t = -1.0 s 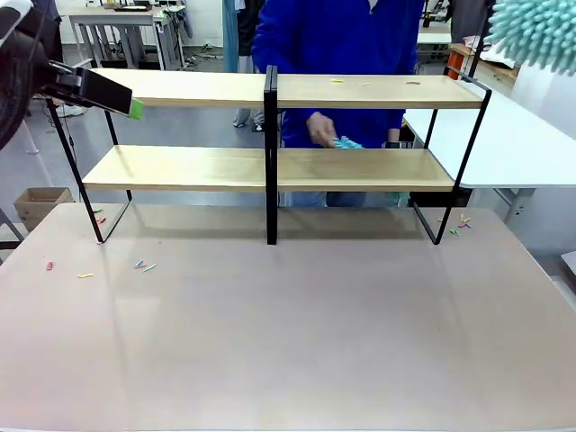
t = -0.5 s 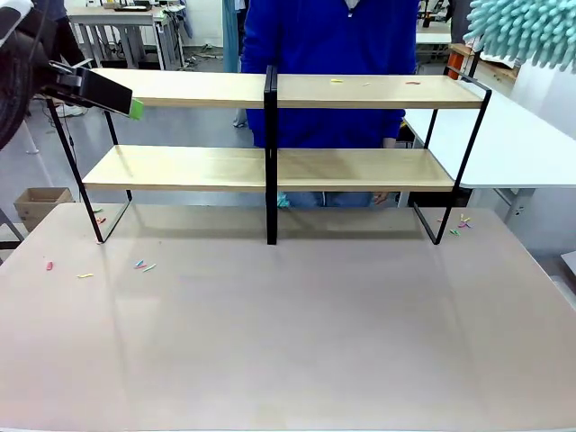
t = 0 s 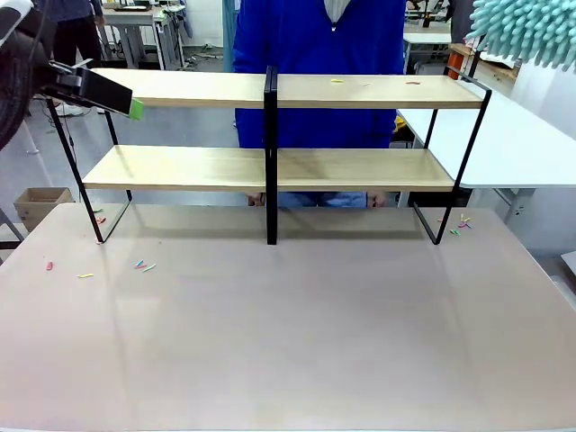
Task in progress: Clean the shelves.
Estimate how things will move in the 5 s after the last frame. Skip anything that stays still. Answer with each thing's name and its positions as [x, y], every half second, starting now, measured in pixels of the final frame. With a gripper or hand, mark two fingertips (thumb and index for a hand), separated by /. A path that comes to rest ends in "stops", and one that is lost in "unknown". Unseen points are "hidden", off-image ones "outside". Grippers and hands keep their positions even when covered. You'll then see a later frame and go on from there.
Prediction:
turquoise microfiber duster: [545, 27] [541, 30] [537, 34] [525, 246] [485, 289] [449, 271] [445, 273] [440, 329] [444, 335] stops
turquoise microfiber duster: hidden hidden [313, 18] [316, 44] [376, 55] [406, 57] [417, 61] [432, 66] [450, 70] [441, 56] [416, 65]
yellow paper scrap: [337, 80] [337, 80] [337, 80] [337, 80] hidden [447, 92] [449, 93] hidden hidden [473, 249] [473, 249]
red paper scrap: [413, 83] [413, 83] [413, 83] [413, 83] [415, 83] hidden hidden hidden hidden [462, 241] [462, 241]
hand on the left: [262, 200]/[257, 205] [273, 125]/[270, 134] [284, 50]/[283, 62] [316, 24]/[309, 31] [366, 28]/[359, 42] [385, 31]/[379, 48] [396, 34]/[390, 52] [410, 38]/[404, 57] [424, 41]/[418, 61] [413, 33]/[407, 50] [359, 70]/[353, 77]
hand on the right: [370, 201]/[374, 208] [376, 186]/[381, 194] [382, 170]/[387, 181] [392, 167]/[396, 178] [396, 167]/[399, 178] [396, 167]/[400, 178] [395, 169]/[398, 180] [396, 169]/[399, 180] stops
robot's left gripper: [139, 114]/[87, 101] [139, 114]/[87, 101] [142, 117]/[91, 105] [133, 172]/[110, 187] [51, 188]/[63, 236] [58, 220]/[68, 264] [51, 208]/[63, 253] stops
robot's right gripper: outside outside outside outside outside [529, 279]/[532, 284] [521, 290]/[523, 295] [522, 278]/[538, 304] [544, 272]/[551, 287] outside outside

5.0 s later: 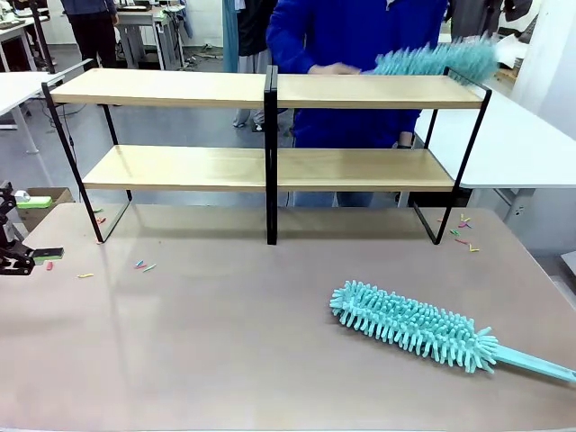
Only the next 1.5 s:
hand on the left: [359, 70]/[353, 77] [285, 165]/[282, 175] [264, 196]/[259, 203] [261, 198]/[257, 205]
hand on the right: [399, 171]/[402, 182] [375, 192]/[376, 201] [367, 200]/[370, 207] [367, 200]/[371, 207]

